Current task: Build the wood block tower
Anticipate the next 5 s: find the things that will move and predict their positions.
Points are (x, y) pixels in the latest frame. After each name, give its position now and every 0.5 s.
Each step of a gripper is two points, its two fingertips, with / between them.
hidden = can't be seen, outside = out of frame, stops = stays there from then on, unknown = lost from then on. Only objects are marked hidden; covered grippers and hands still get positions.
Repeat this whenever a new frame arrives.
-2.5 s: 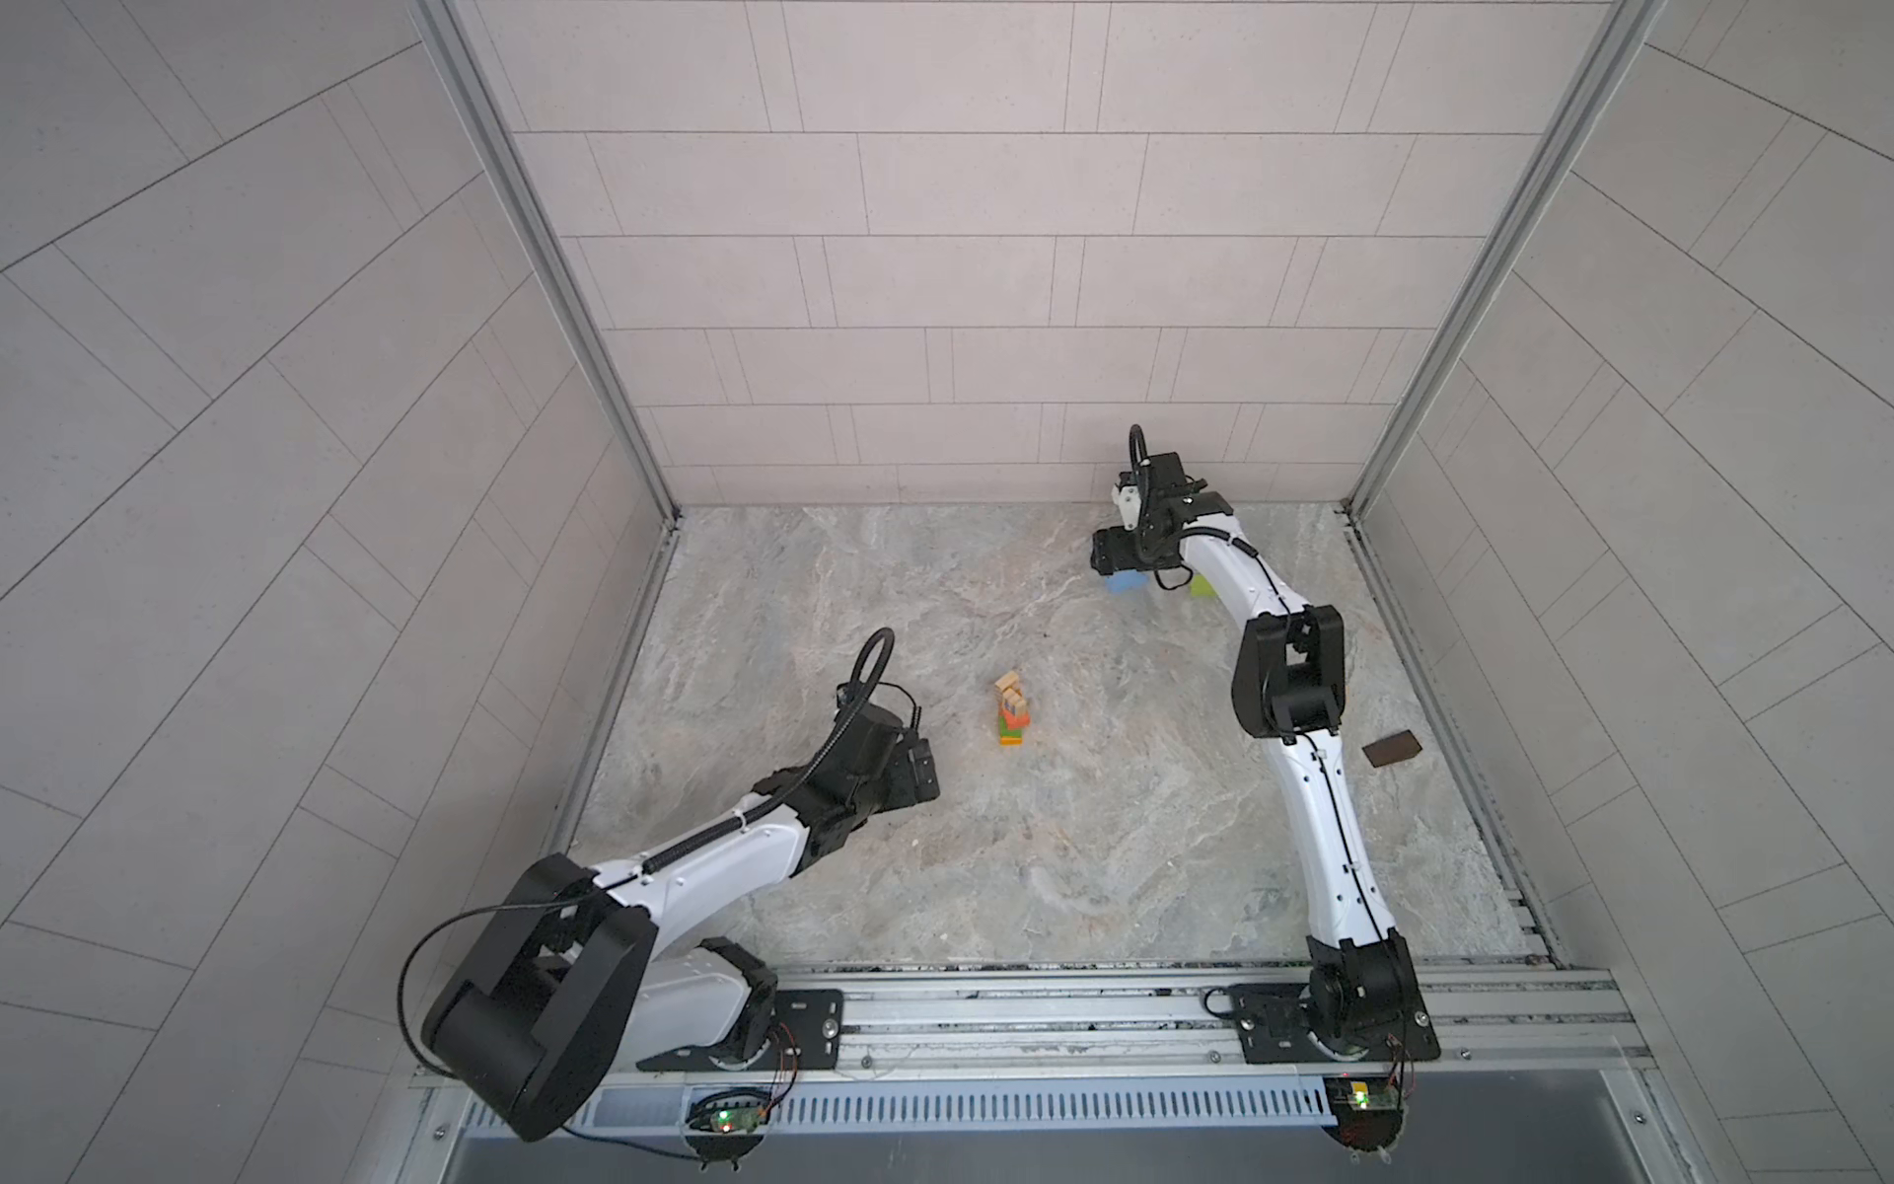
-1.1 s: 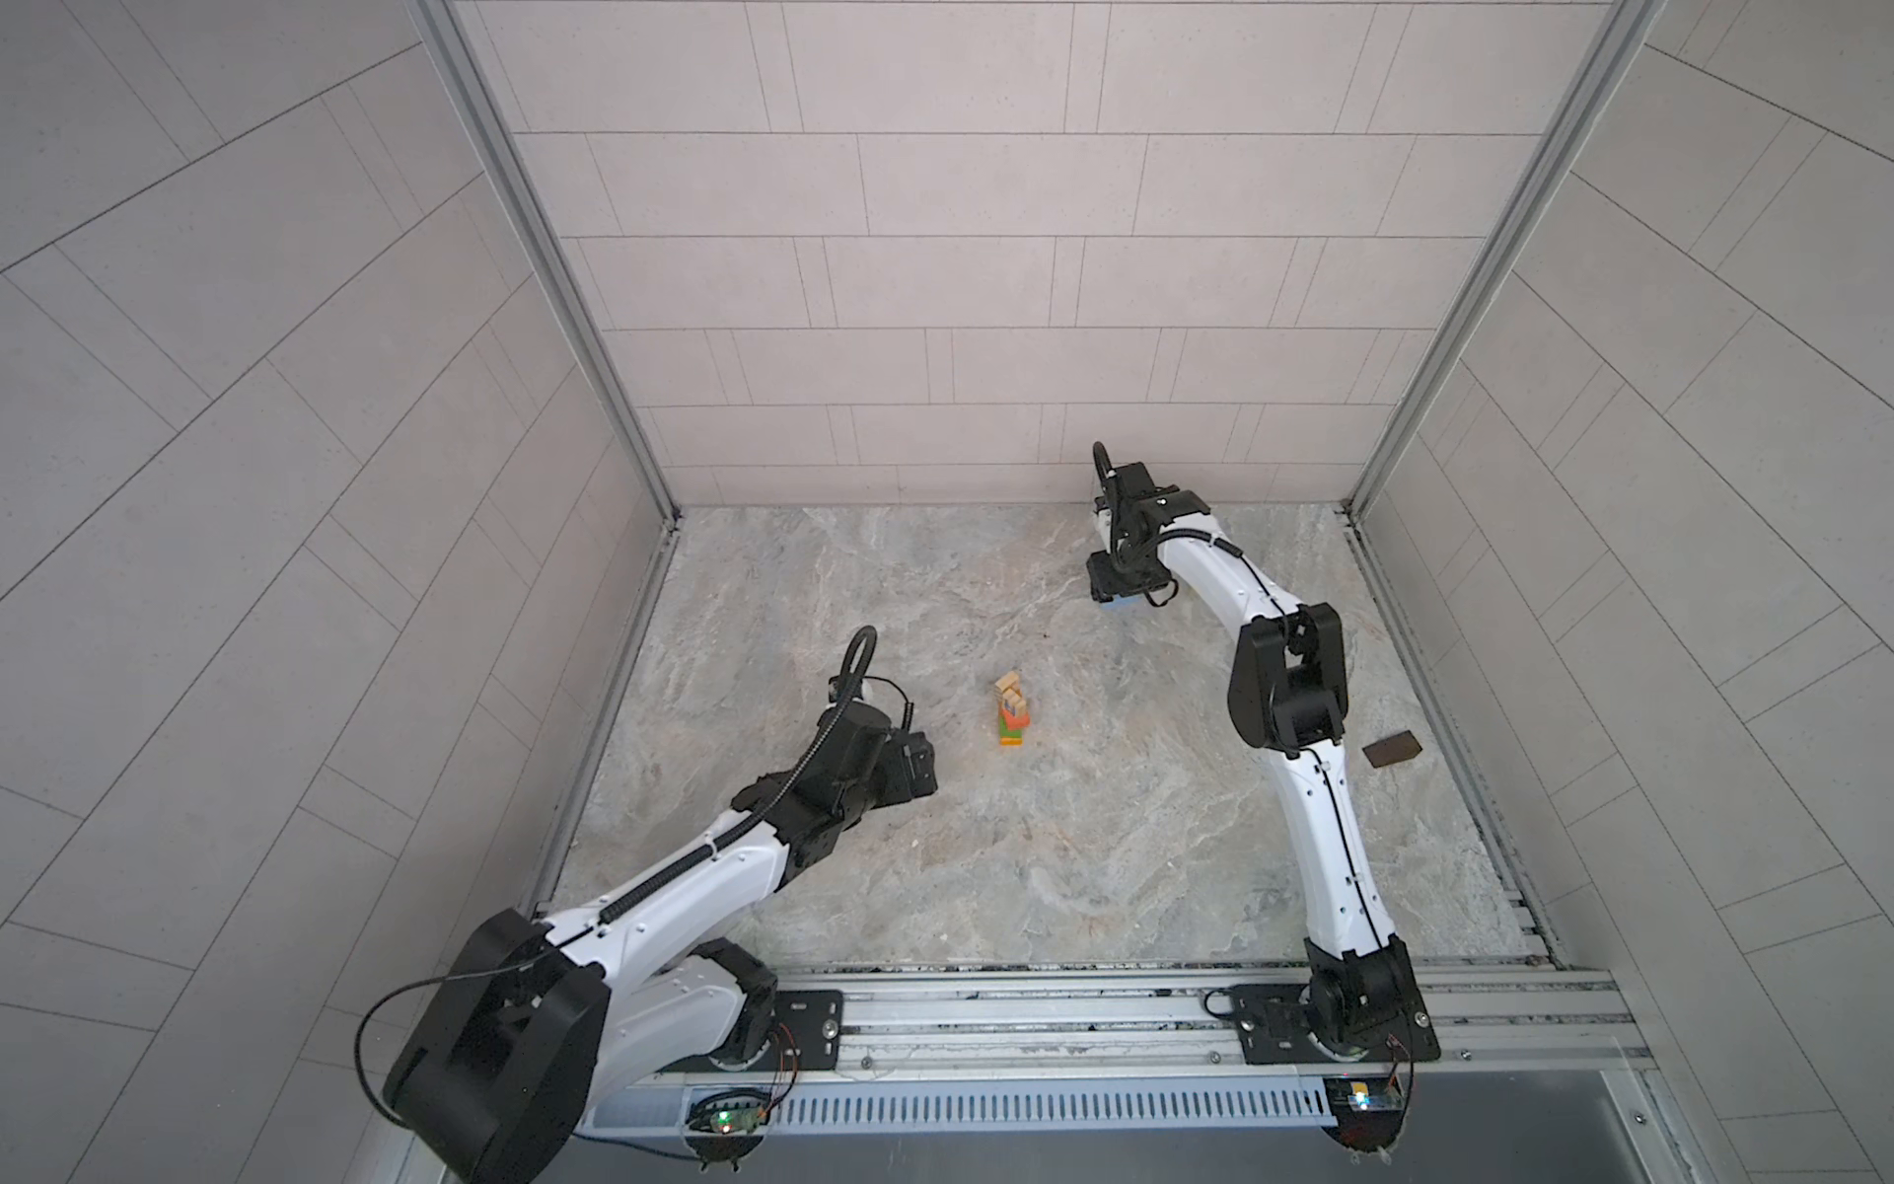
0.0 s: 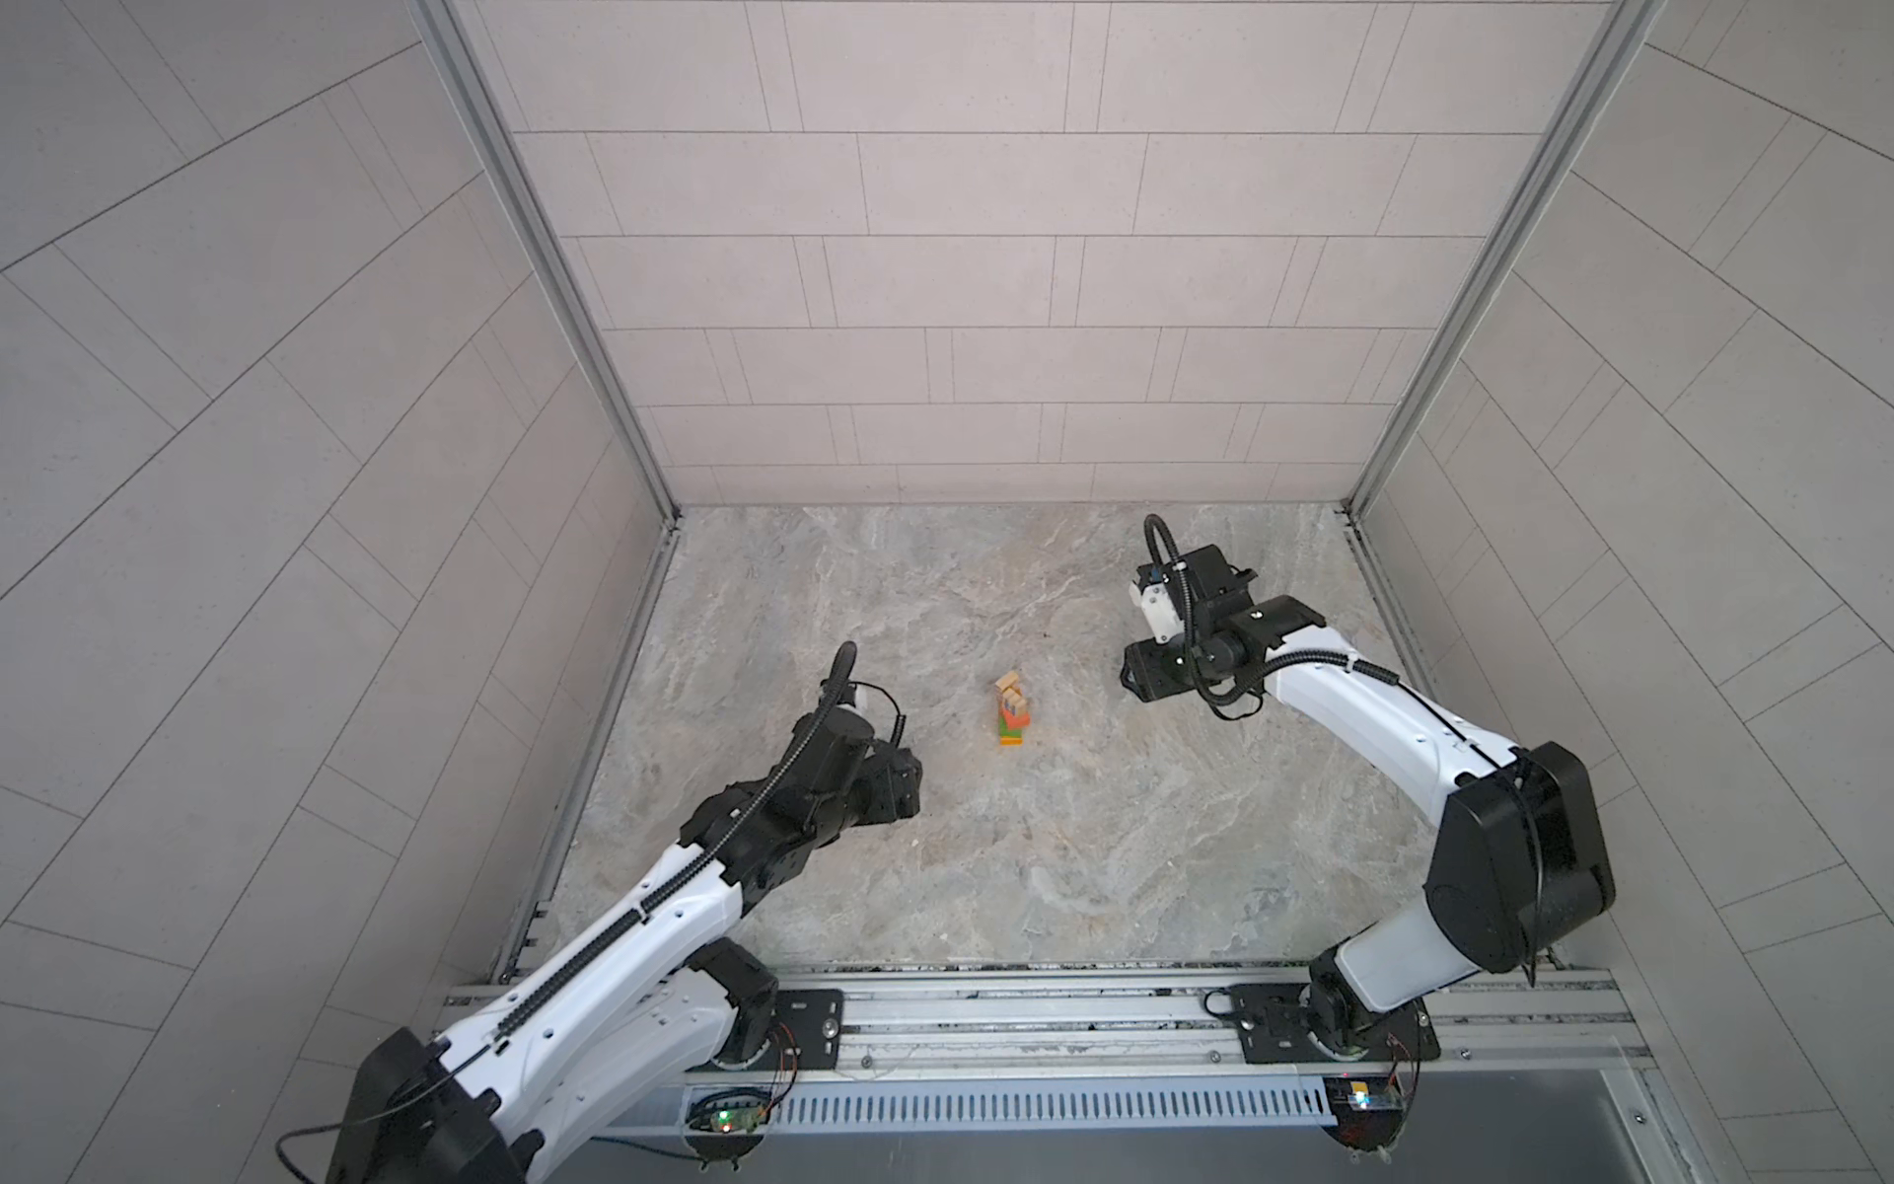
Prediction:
right gripper: (1136, 696)/(1127, 672) (1127, 748)/(1118, 724) (1123, 757)/(1113, 729) (1129, 764)/(1117, 727) (1146, 774)/(1135, 732) (1138, 763)/(1129, 722) (1130, 742)/(1124, 703) (1123, 734)/(1117, 697) (1113, 740)/(1106, 707) (1104, 746)/(1095, 716) (1101, 728)/(1089, 699)

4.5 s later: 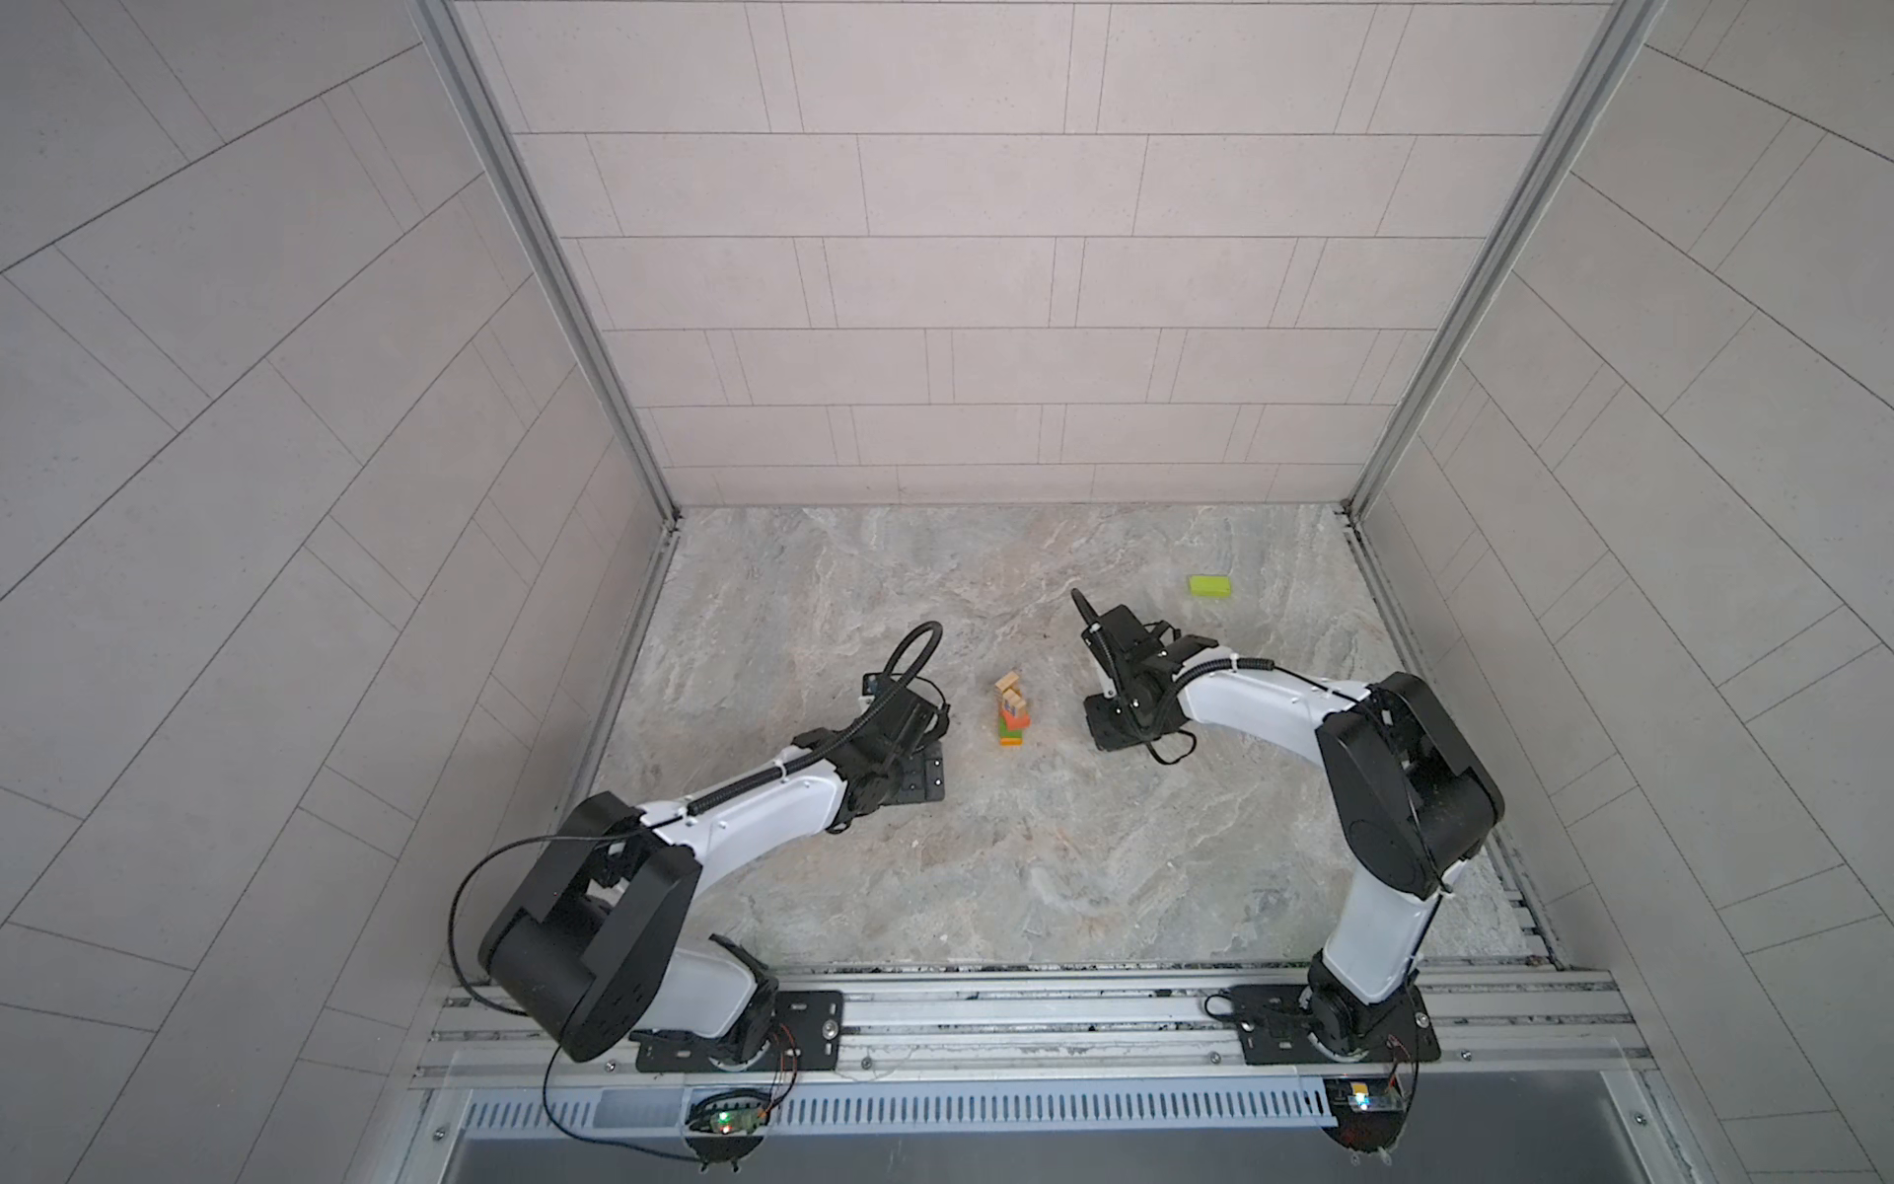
left gripper: (941, 796)/(938, 749) (938, 790)/(935, 743) (935, 790)/(932, 740) (935, 793)/(929, 743) (935, 793)/(932, 743) (935, 791)/(932, 743) (935, 785)/(932, 737) (935, 777)/(931, 728) (935, 768)/(929, 718) (975, 653)/(965, 603) (1004, 584)/(993, 539)
right gripper: (1104, 746)/(1095, 716) (1101, 728)/(1089, 699) (1068, 710)/(1056, 678) (1030, 710)/(1015, 678) (1017, 708)/(999, 675) (1014, 710)/(996, 677) (1026, 705)/(1010, 669) (1049, 695)/(1035, 654) (1072, 686)/(1060, 639) (1153, 610)/(1148, 565) (1177, 583)/(1176, 543)

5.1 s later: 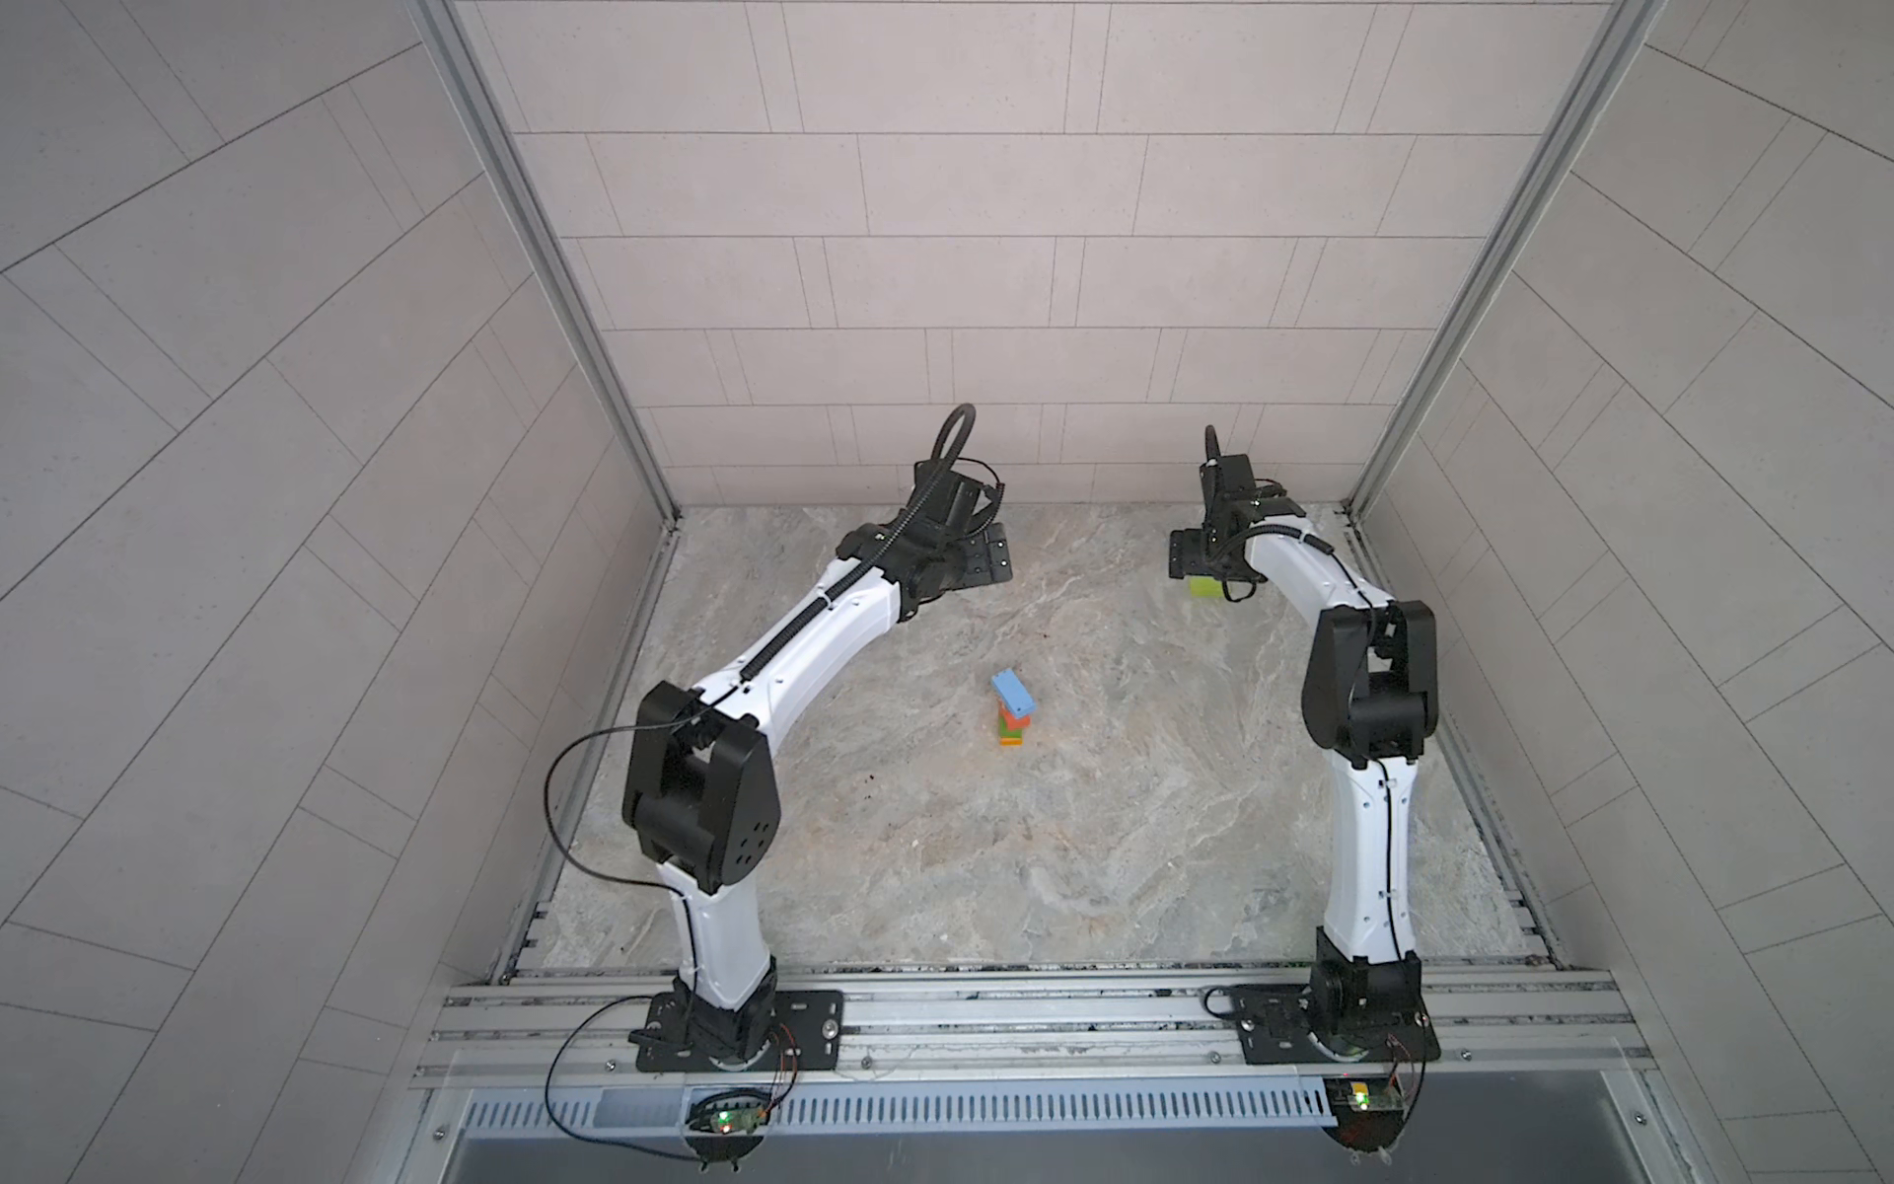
left gripper: (1009, 574)/(997, 530) (994, 577)/(983, 533) (994, 577)/(984, 533) (994, 578)/(985, 535) (993, 584)/(984, 541) (986, 592)/(977, 547) (958, 625)/(947, 576) (926, 681)/(911, 631) (903, 733)/(885, 682) stops
right gripper: (1178, 580)/(1178, 542) (1178, 580)/(1175, 545) (1180, 586)/(1179, 553) (1184, 590)/(1182, 558) (1186, 593)/(1186, 564) (1186, 601)/(1186, 578) (1146, 616)/(1143, 592) (1087, 642)/(1079, 617) (1039, 680)/(1027, 653) (1011, 692)/(999, 662) (1001, 690)/(989, 663)

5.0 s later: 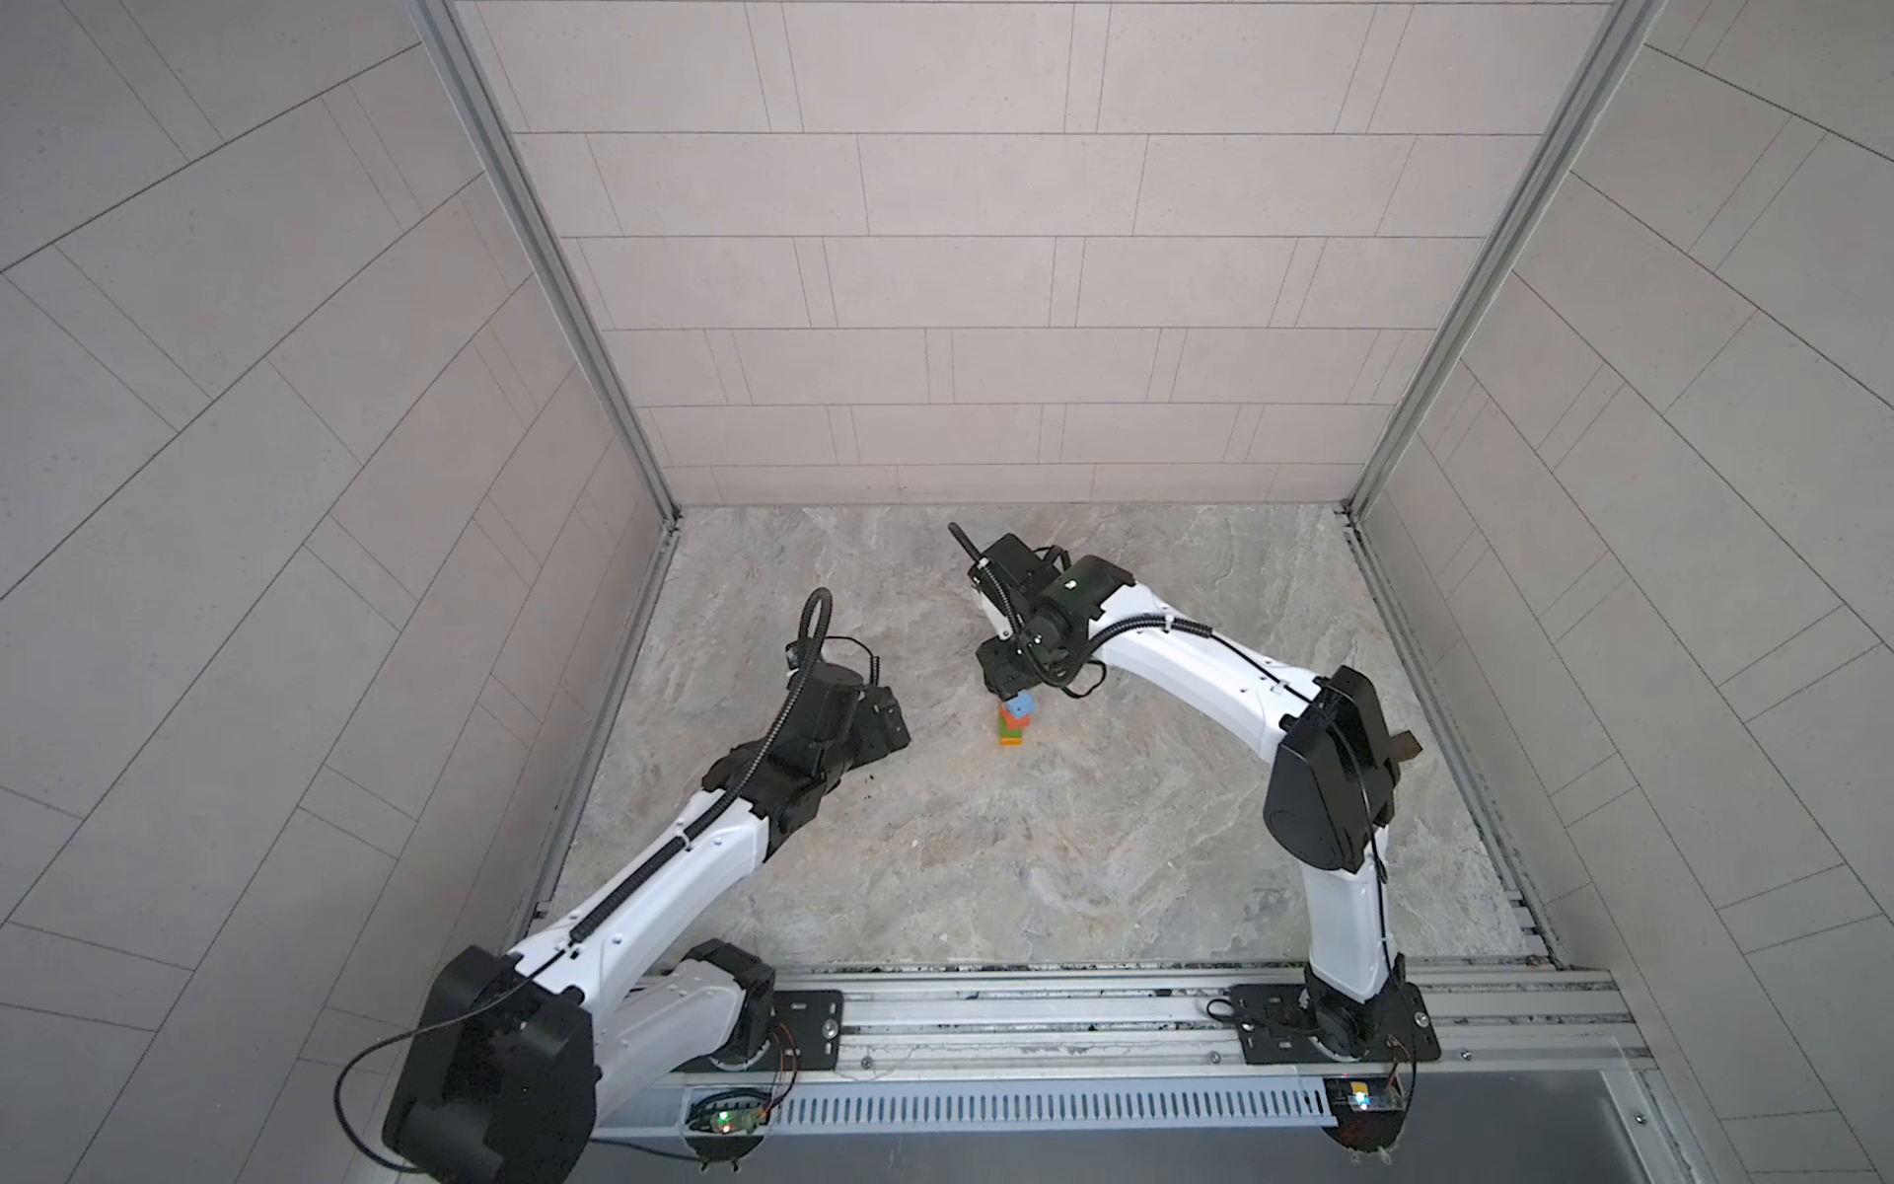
left gripper: (906, 740)/(888, 693) (908, 740)/(888, 693) (909, 740)/(891, 693) (909, 740)/(891, 693) (909, 741)/(891, 693) (909, 743)/(891, 693) (909, 736)/(891, 685) (911, 708)/(893, 658) (956, 671)/(943, 620) (1021, 645)/(1016, 597) (1086, 619)/(1088, 574)
right gripper: (1000, 690)/(988, 663) (1000, 690)/(988, 663) (1000, 693)/(988, 663) (1000, 693)/(988, 663) (1000, 694)/(987, 663) (998, 701)/(980, 664) (997, 709)/(973, 664) (1008, 705)/(981, 658) (1097, 706)/(1070, 659) (1210, 704)/(1180, 662) (1323, 702)/(1291, 666)

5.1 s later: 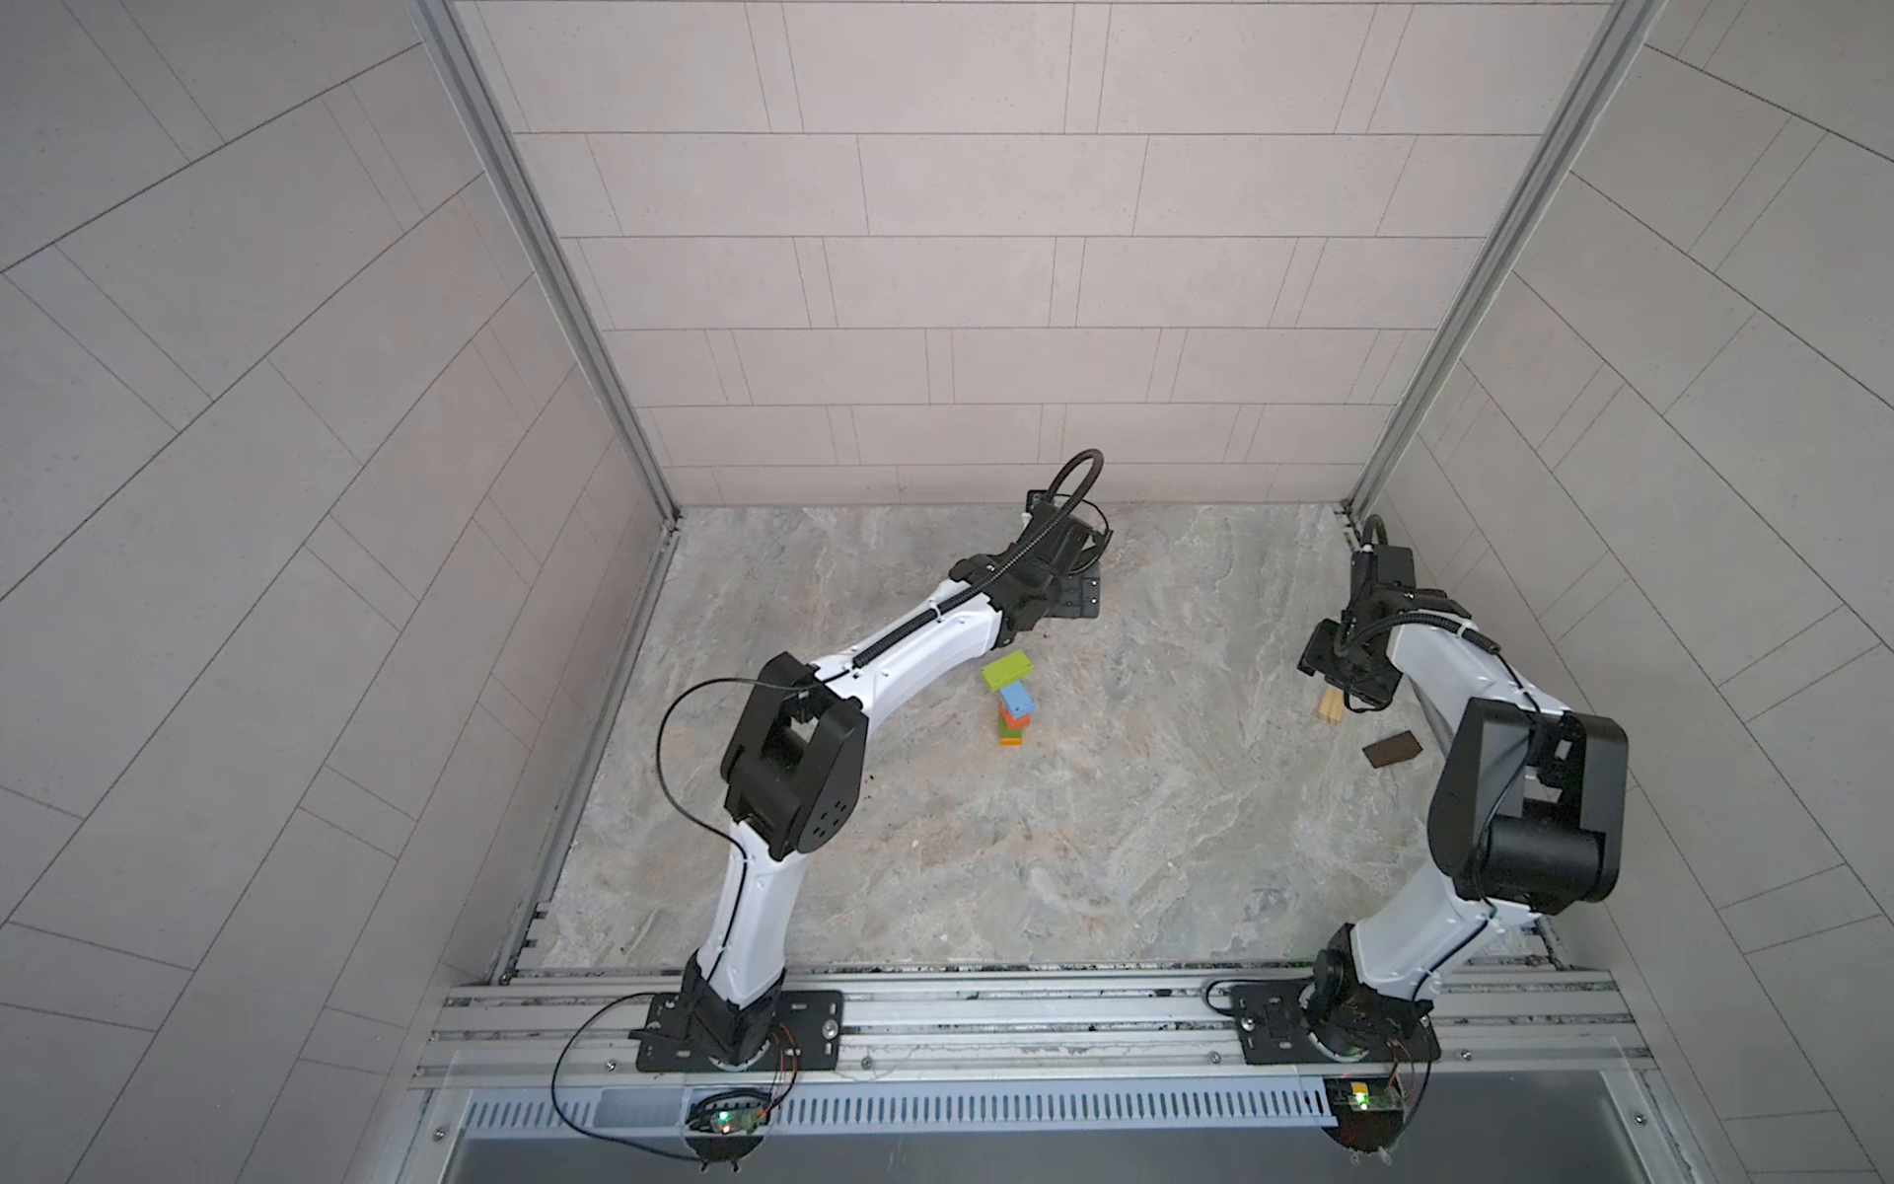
tan wood block: (1332, 699) (1332, 699) (1329, 697) (1326, 696) hidden hidden hidden (1139, 731) (1139, 731) (1129, 733) (1116, 732)
left gripper: (1095, 616)/(1098, 571) (1100, 614)/(1103, 570) (1098, 616)/(1101, 571) (1088, 618)/(1090, 572) (1044, 645)/(1044, 597) (972, 719)/(972, 669) (954, 765)/(954, 717) (949, 774)/(949, 725) (942, 783)/(940, 734) stops
right gripper: (1338, 702)/(1305, 666) (1346, 711)/(1310, 681) (1338, 715)/(1306, 688) (1298, 706)/(1277, 680) (1209, 701)/(1198, 677) (1140, 726)/(1131, 699) (1133, 741)/(1126, 706) (1138, 739)/(1132, 699) (1151, 743)/(1145, 700) (1136, 754)/(1130, 712) (1123, 754)/(1116, 713)

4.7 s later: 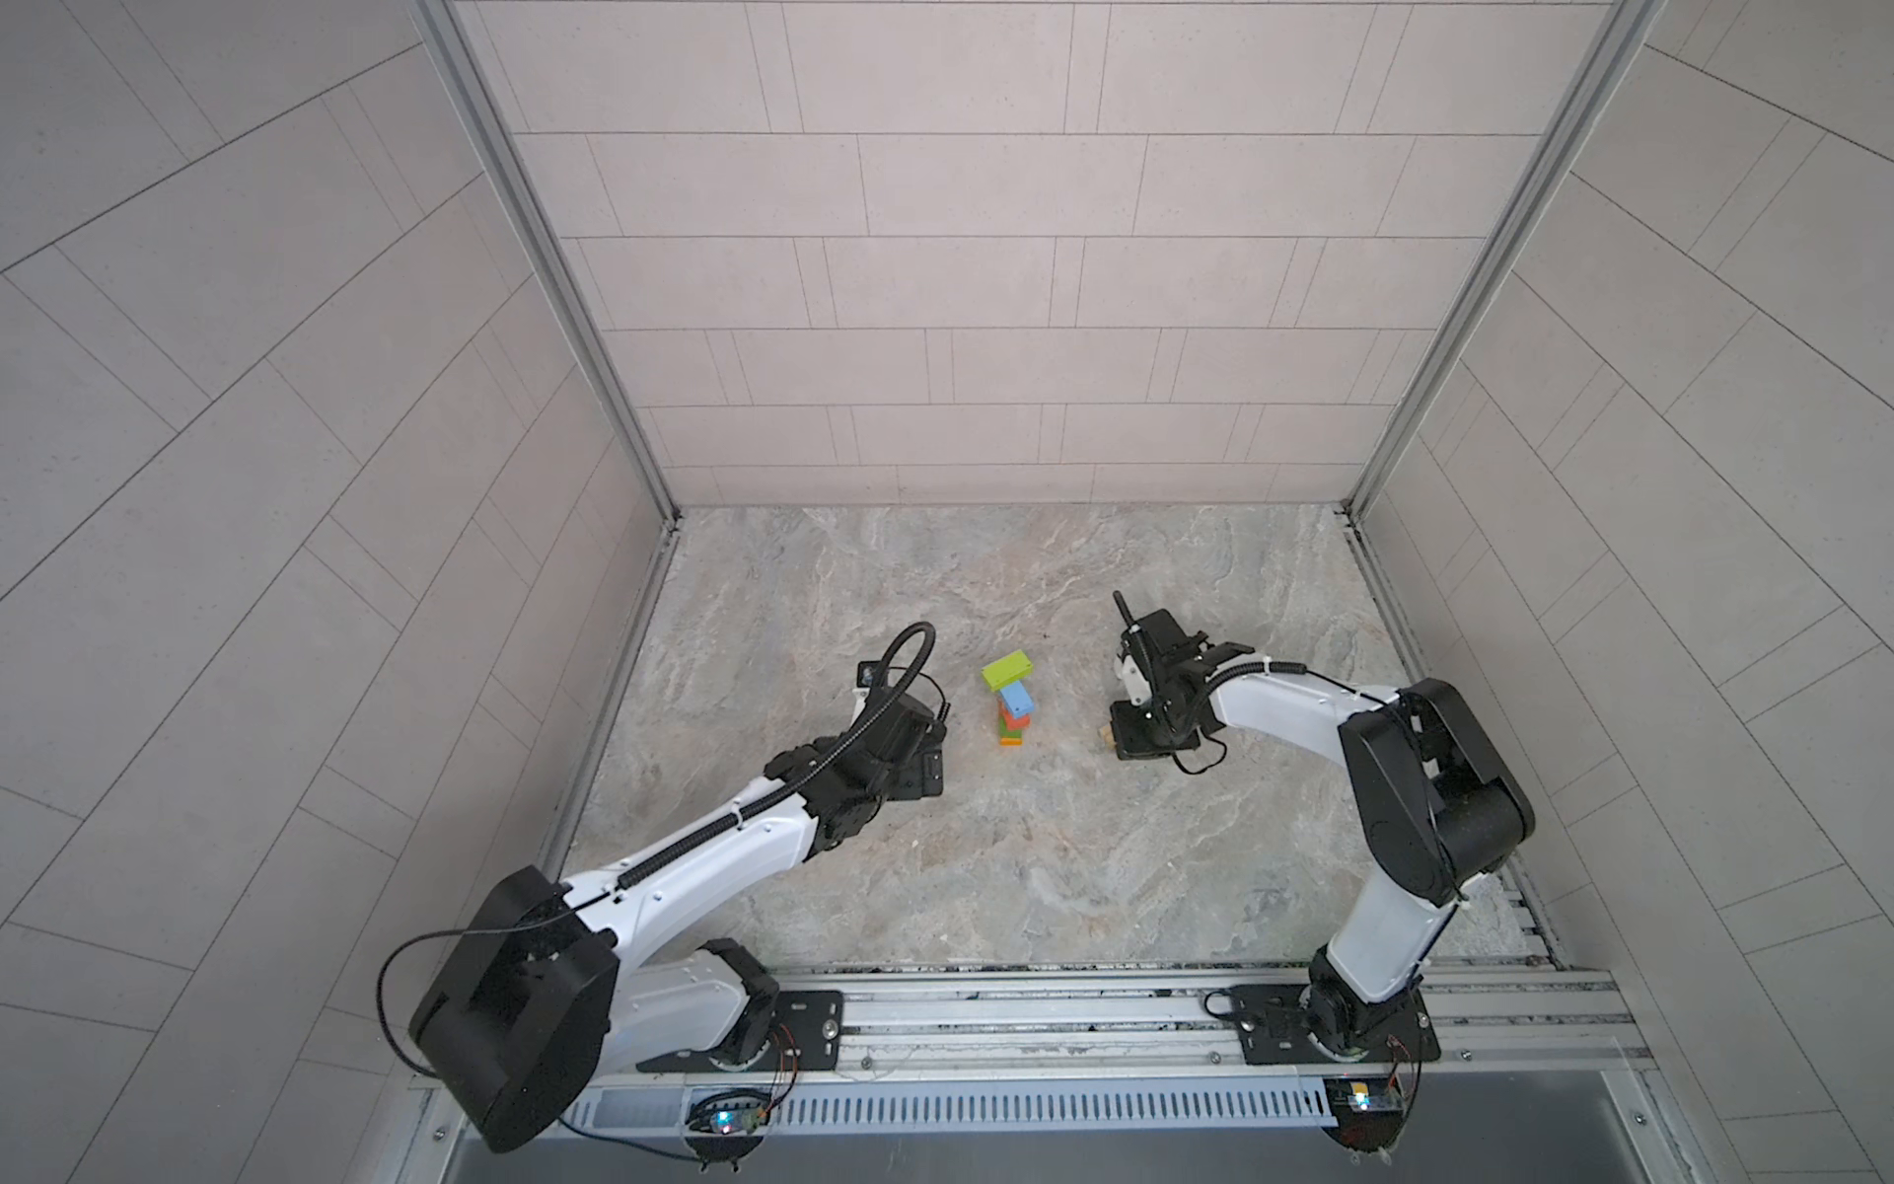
right gripper: (1122, 758)/(1116, 716) (1125, 752)/(1116, 710) (1109, 746)/(1098, 703) (1098, 744)/(1088, 703) (1099, 746)/(1090, 710) (1103, 743)/(1094, 711) (1099, 730)/(1087, 697) (1064, 731)/(1050, 698) (1030, 724)/(1016, 694) (1017, 722)/(1002, 690) (1011, 720)/(997, 688)

